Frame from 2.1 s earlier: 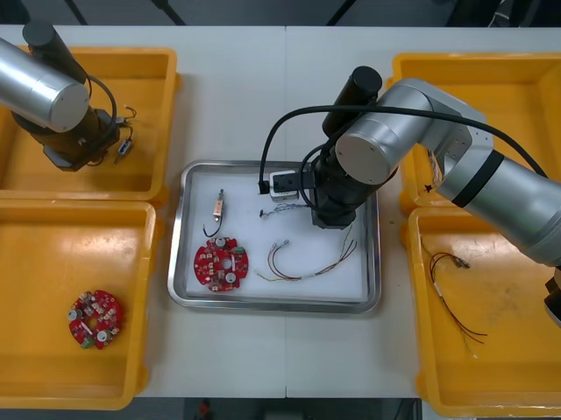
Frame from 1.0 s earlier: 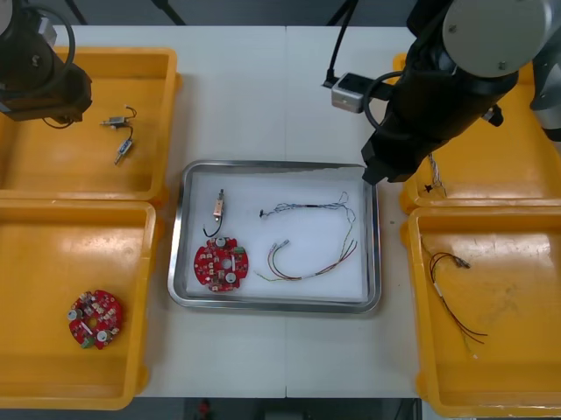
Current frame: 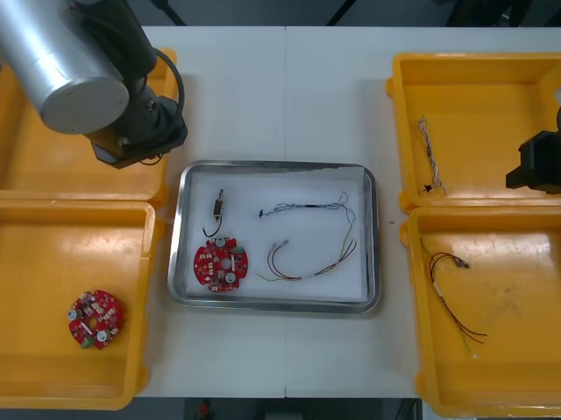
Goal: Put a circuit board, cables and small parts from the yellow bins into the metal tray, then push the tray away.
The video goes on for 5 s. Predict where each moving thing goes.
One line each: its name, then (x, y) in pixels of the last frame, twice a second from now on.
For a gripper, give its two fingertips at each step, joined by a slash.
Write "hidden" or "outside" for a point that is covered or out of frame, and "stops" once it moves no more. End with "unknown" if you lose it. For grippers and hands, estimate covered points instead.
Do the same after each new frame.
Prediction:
small yellow solenoid with wire: (153, 149) (197, 168) hidden hidden hidden hidden (238, 205) stops
left gripper: (147, 147)/(160, 142) (198, 170)/(209, 165) (223, 188)/(234, 182) (232, 200)/(242, 195) (233, 204)/(243, 199) (230, 205)/(248, 198) (197, 188)/(222, 179) (121, 162)/(160, 152) (50, 150)/(91, 141) (0, 169)/(31, 163) (0, 204)/(29, 195)
right gripper: (508, 185)/(522, 156) (525, 204)/(539, 173) (525, 214)/(539, 183) (526, 218)/(539, 186) (525, 219)/(538, 187) (524, 220)/(538, 189) (518, 224)/(532, 193) (471, 227)/(480, 199) (414, 247)/(420, 221) (374, 272)/(378, 246) (333, 291)/(336, 267)

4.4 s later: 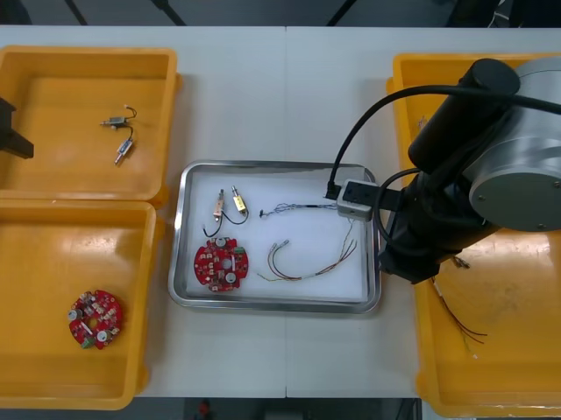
metal tray with white liner: (274, 237) (274, 237) (274, 237) (274, 237) (274, 237) (274, 232) (279, 216) (284, 188) (288, 157) (293, 127) (291, 101)
small yellow solenoid with wire: (238, 205) (238, 205) (238, 205) (238, 205) (238, 205) (238, 201) (242, 187) (248, 161) (251, 134) (259, 106) (257, 81)
small orange solenoid with wire: (217, 211) (217, 211) (217, 211) (217, 211) (217, 211) (217, 207) (221, 194) (228, 168) (232, 141) (239, 112) (238, 87)
round red circuit board: (221, 264) (221, 264) (221, 264) (221, 264) (221, 264) (221, 260) (226, 244) (231, 215) (236, 185) (244, 156) (242, 127)
thin twisted cable: (314, 207) (314, 207) (314, 207) (314, 207) (314, 207) (313, 202) (316, 188) (320, 164) (322, 135) (325, 108) (320, 83)
red, black and yellow cable: (308, 262) hidden hidden hidden (308, 262) (308, 257) (311, 241) (316, 214) (319, 181) hidden hidden
left gripper: (0, 162)/(32, 157) (0, 197)/(30, 189) (0, 233)/(28, 221) (0, 238)/(25, 227) stops
right gripper: (382, 268)/(387, 242) (341, 287)/(345, 263) (300, 306)/(302, 283) (290, 308)/(292, 286) (288, 312)/(289, 293) (288, 307)/(288, 295) (291, 289)/(292, 282) (295, 257)/(296, 250) (295, 221)/(296, 214) (296, 188)/(297, 181) (296, 157)/(296, 150)

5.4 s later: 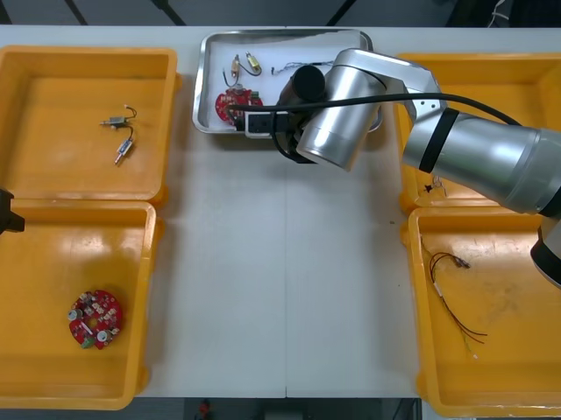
metal tray with white liner: (288, 81) (284, 65) stops
small yellow solenoid with wire: (252, 64) (252, 47) stops
small orange solenoid with wire: (234, 70) (233, 53) stops
round red circuit board: (239, 107) (237, 88) (238, 94) stops
thin twisted cable: (316, 65) (313, 51) stops
right gripper: (295, 135)/(296, 128) (295, 115)/(295, 108) (295, 125)/(296, 107) (300, 138)/(302, 117) (317, 153)/(321, 130) (366, 147)/(371, 122) (438, 139)/(447, 110) (497, 164)/(509, 134) (522, 196)/(534, 165) (532, 216)/(545, 184) (524, 216)/(537, 185)

